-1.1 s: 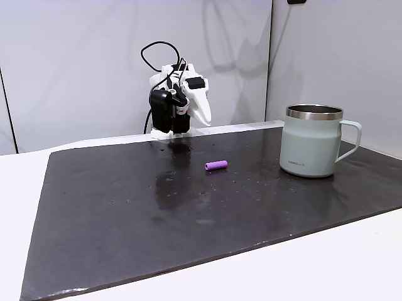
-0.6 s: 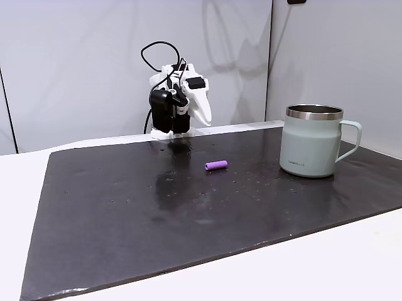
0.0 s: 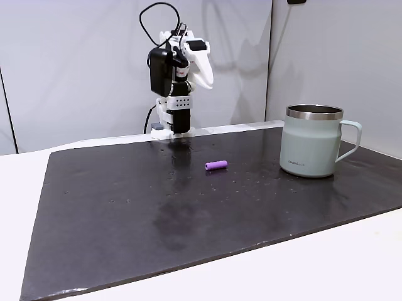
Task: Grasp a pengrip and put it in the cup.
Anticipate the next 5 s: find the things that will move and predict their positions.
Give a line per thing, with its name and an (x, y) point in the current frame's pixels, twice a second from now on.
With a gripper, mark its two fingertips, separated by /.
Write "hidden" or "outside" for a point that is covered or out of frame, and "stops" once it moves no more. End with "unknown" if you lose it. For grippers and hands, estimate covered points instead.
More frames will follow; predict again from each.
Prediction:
purple pen grip: (216, 166) (216, 166) (216, 166) (216, 166) (215, 165) (212, 162) (206, 118) (216, 71) (253, 66) (290, 75) (301, 78)
white robot gripper: (210, 88)/(211, 83) (197, 84)/(200, 78) (203, 112)/(211, 107) (209, 144)/(222, 145) (210, 159)/(222, 161) (209, 162)/(212, 165) (204, 118)/(207, 119) (212, 72)/(217, 71) (249, 67)/(255, 66) (287, 76)/(293, 75) (299, 81)/(315, 71)

